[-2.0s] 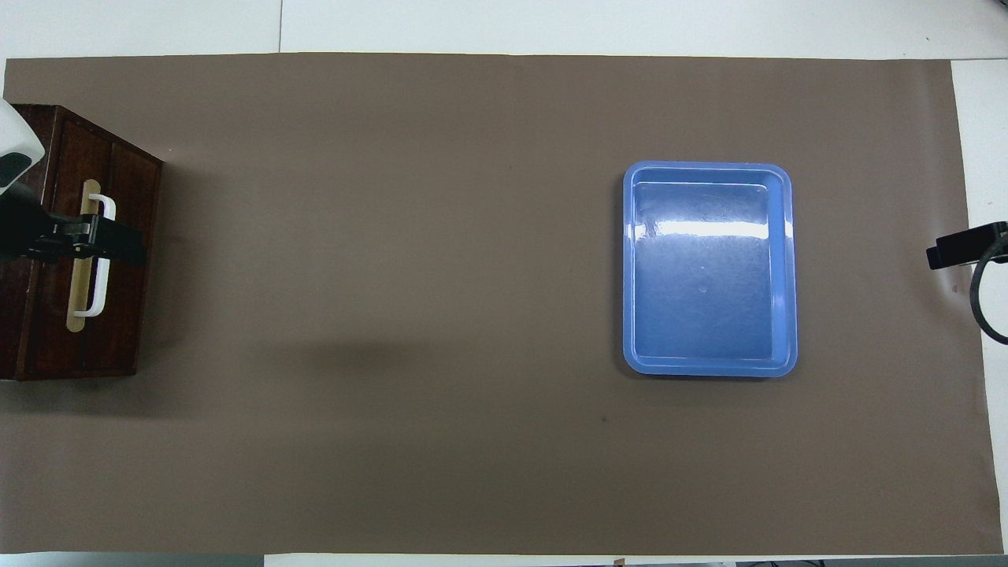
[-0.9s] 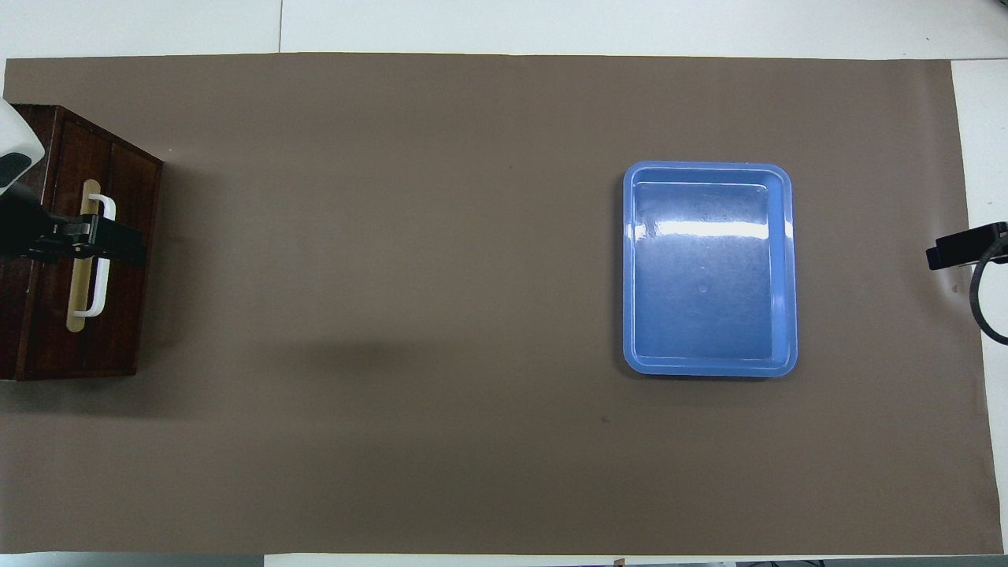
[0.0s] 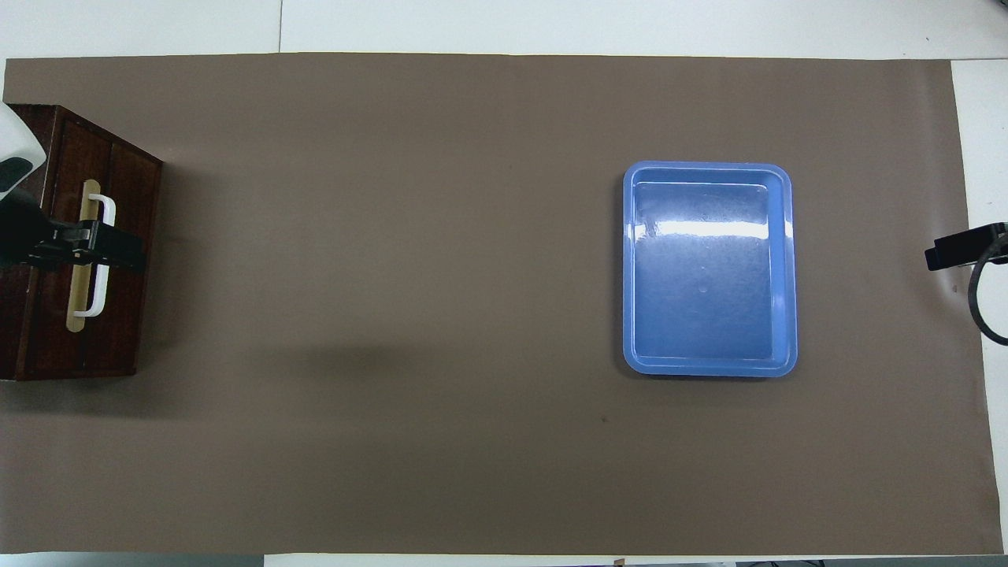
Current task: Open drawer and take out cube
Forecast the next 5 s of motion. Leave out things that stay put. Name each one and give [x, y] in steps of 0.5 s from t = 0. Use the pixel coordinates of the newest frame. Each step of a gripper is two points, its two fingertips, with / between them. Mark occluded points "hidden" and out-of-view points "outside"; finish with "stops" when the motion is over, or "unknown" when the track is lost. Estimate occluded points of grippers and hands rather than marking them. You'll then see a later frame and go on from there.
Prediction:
wooden drawer with white handle: [25, 250] [25, 250] [25, 250] [25, 250] [25, 250] [25, 250] [25, 250] [25, 250] [30, 250] [57, 250] [87, 250]
robot's left gripper: [138, 262]/[55, 260] [153, 223]/[69, 214] [176, 214]/[99, 192] [148, 212]/[73, 186] [160, 228]/[87, 207] [159, 244]/[87, 225] [159, 251]/[88, 232] [163, 249]/[92, 231] [174, 245]/[104, 227] [206, 244]/[137, 227] [235, 249]/[167, 233]

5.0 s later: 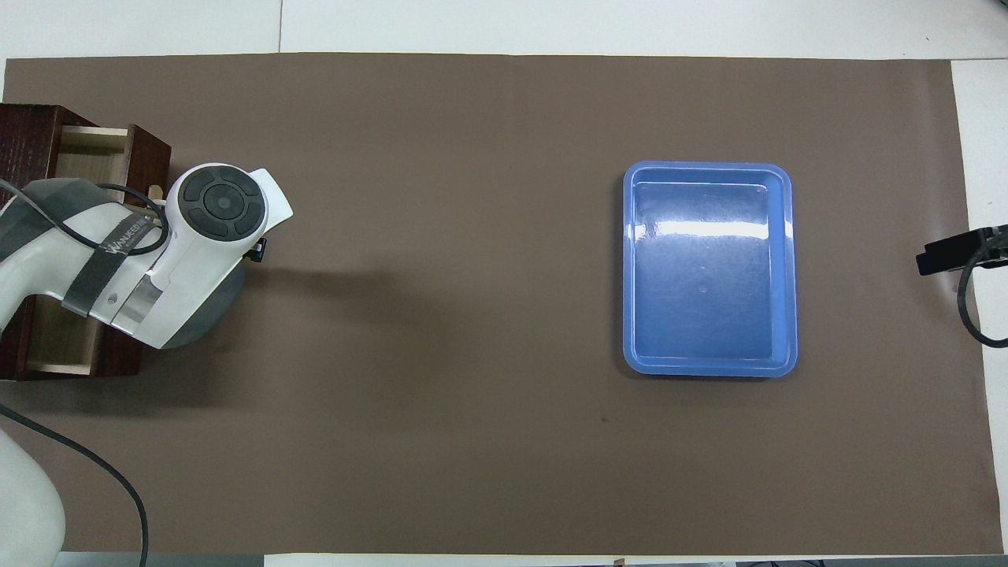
wooden drawer with white handle: [87, 250] [111, 250] stops
robot's left gripper: [234, 249]/[166, 233] [256, 256]/[190, 239] [274, 260]/[209, 243] [275, 248]/[206, 233] [255, 205]/[173, 202] [208, 176]/[140, 215] [129, 152]/[97, 220] [41, 153]/[56, 222] [62, 184]/[89, 245] [78, 198]/[104, 258] [91, 205]/[118, 263]
robot's right gripper: outside/[926, 263] outside/[925, 263] outside/[925, 264] outside/[925, 263] outside/[932, 255] outside/[940, 252] outside/[959, 261] outside/[960, 217] outside/[969, 224] outside/[974, 223] outside/[998, 241]

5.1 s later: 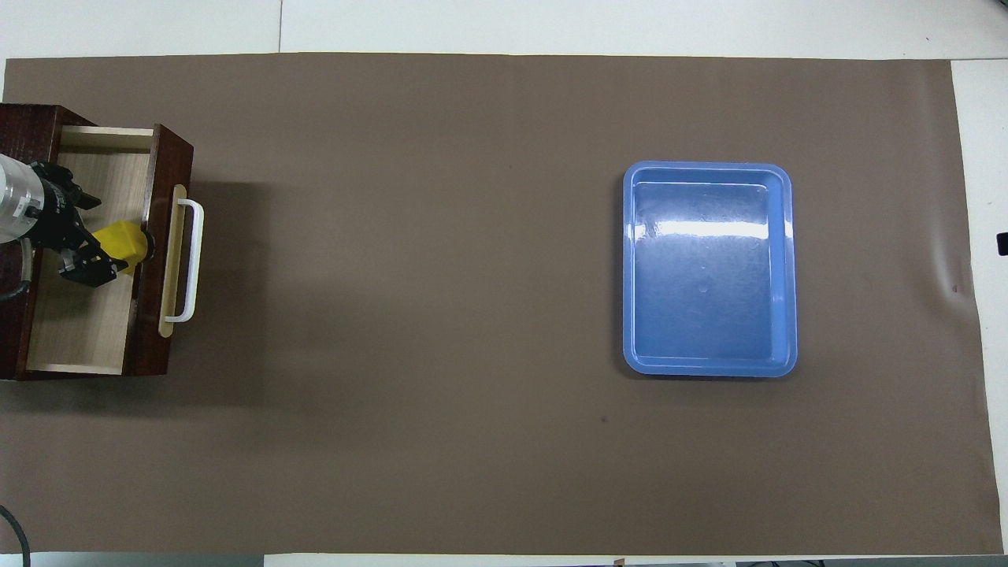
yellow cube: [118, 247] [118, 246] [118, 246] [118, 246] [118, 245] [117, 242] [117, 231] [158, 214] [281, 230] [354, 222] [364, 213]
robot's left gripper: [91, 205]/[118, 263] [76, 208]/[104, 265] [75, 209]/[103, 267] [81, 216]/[108, 273] [91, 230]/[109, 267] [97, 232]/[111, 265] [66, 217]/[81, 254] [141, 189]/[148, 233] [258, 204]/[258, 247] [345, 200]/[344, 240] [340, 191]/[343, 232]
robot's right gripper: outside/[1006, 242] outside outside/[976, 244] outside/[961, 247] outside/[954, 249] outside/[942, 256] [919, 291]/[853, 255] [749, 278]/[706, 218] [584, 268]/[562, 198] [501, 269]/[492, 193] [452, 306]/[442, 231]

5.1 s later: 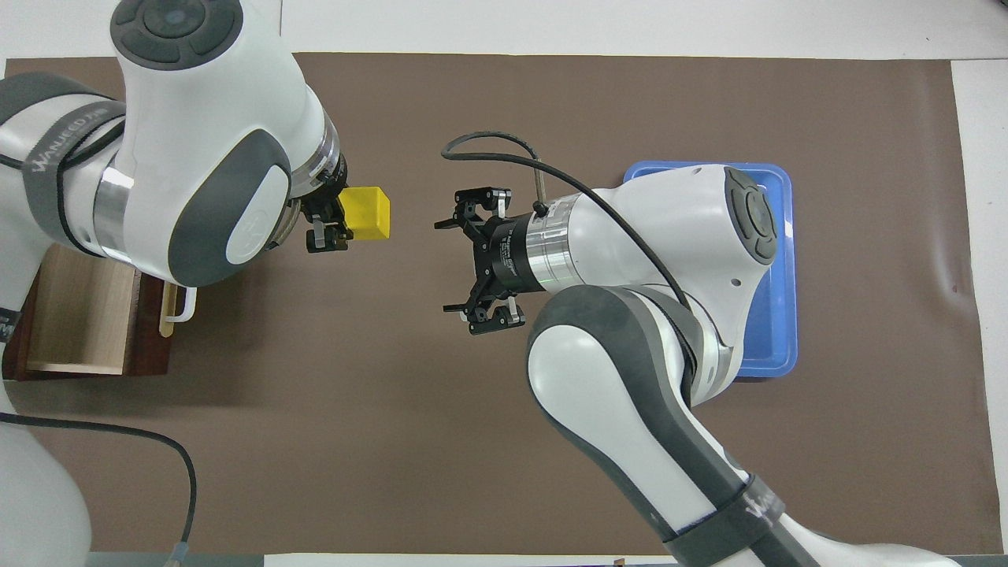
yellow cube: [364, 213] [366, 213] [379, 218] [387, 220] [386, 219] [389, 217] [390, 211] [430, 181] [538, 142] [656, 160] [688, 236]
robot's left gripper: [340, 191]/[343, 232] [339, 191]/[344, 232] [354, 198]/[361, 238] [360, 202]/[366, 242] [358, 201]/[364, 241] [359, 198]/[365, 238] [358, 192]/[366, 240] [332, 167]/[344, 242] [269, 155]/[264, 229] [219, 192]/[214, 257] [186, 199]/[178, 263]
robot's right gripper: [450, 305]/[441, 229] [424, 280]/[419, 205] [399, 258]/[394, 186] [391, 253]/[386, 181] [388, 243]/[384, 192] [388, 240]/[385, 195] [390, 234]/[388, 190] [407, 217]/[406, 175] [555, 147]/[560, 105] [661, 179]/[661, 139] [693, 258]/[690, 222]

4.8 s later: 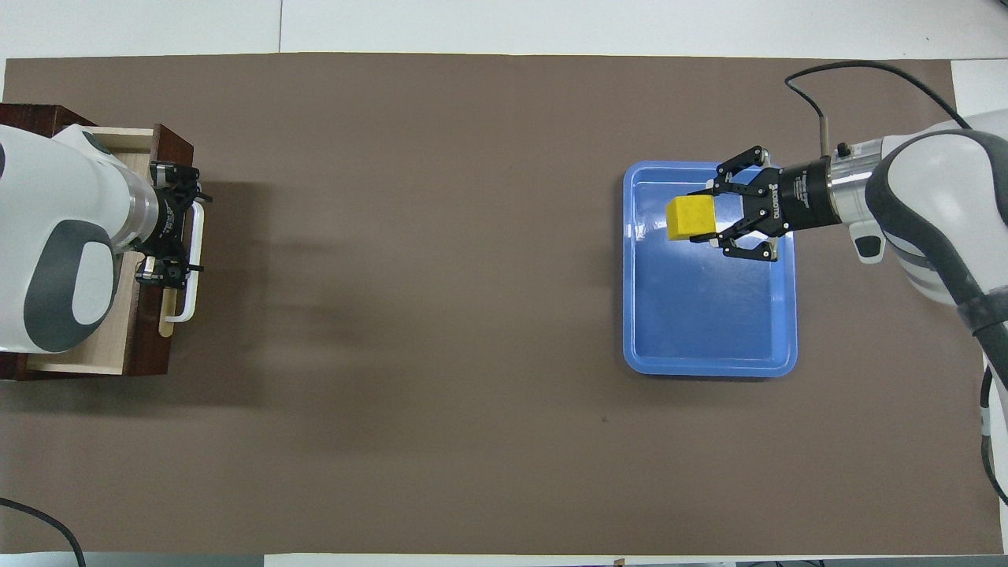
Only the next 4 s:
wooden drawer with white handle: [110, 250] [67, 250] [26, 250] stops
yellow cube: [690, 217] [684, 279] [660, 303] [657, 318] stops
robot's left gripper: [202, 200]/[195, 263] [134, 200]/[123, 264] [79, 200]/[69, 264] [81, 198]/[63, 263] [86, 198]/[44, 261] [80, 208]/[6, 246] [126, 218]/[46, 239] [152, 231]/[68, 238] [139, 238]/[53, 244]
robot's right gripper: [690, 238]/[687, 201] [684, 294]/[681, 260] [660, 319]/[658, 286] [655, 333]/[652, 300] [658, 339]/[654, 300] [671, 321]/[666, 263] [754, 261]/[721, 208] [913, 209]/[837, 195] [1003, 243]/[911, 253]

